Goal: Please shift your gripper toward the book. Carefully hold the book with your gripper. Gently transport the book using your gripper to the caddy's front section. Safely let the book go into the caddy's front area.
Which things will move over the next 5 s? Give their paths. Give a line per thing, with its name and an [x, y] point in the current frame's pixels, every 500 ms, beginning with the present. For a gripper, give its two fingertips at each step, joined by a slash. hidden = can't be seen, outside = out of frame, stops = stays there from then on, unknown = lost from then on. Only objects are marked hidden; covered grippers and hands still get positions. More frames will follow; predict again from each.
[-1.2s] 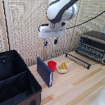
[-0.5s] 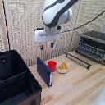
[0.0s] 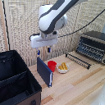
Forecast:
dark blue book: [44, 72] [44, 72] [44, 72] [44, 72] [45, 72] [45, 68] [47, 60] [48, 51] [49, 46] [50, 40] [46, 41]
gripper: [49, 52]/[40, 53] [47, 58]/[38, 60] [47, 63]/[38, 65] [47, 66]/[38, 68] [45, 67]/[41, 68] [44, 64]/[42, 65] [45, 53]/[43, 54] [49, 44]/[47, 45] [52, 37]/[50, 37] [54, 33]/[51, 33] [52, 35]/[49, 35]

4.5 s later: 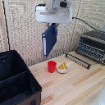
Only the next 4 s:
dark blue book: [50, 40] [46, 41] [42, 42] [38, 44] [33, 51] [27, 59] [21, 67] [15, 75] [11, 79]
gripper: [54, 33]/[51, 33] [52, 35]/[49, 35] [48, 37]/[46, 36] [45, 37]/[43, 37] [42, 41]/[40, 40] [36, 49]/[34, 48] [31, 58]/[29, 57] [24, 64]/[22, 63] [21, 70]/[19, 69]

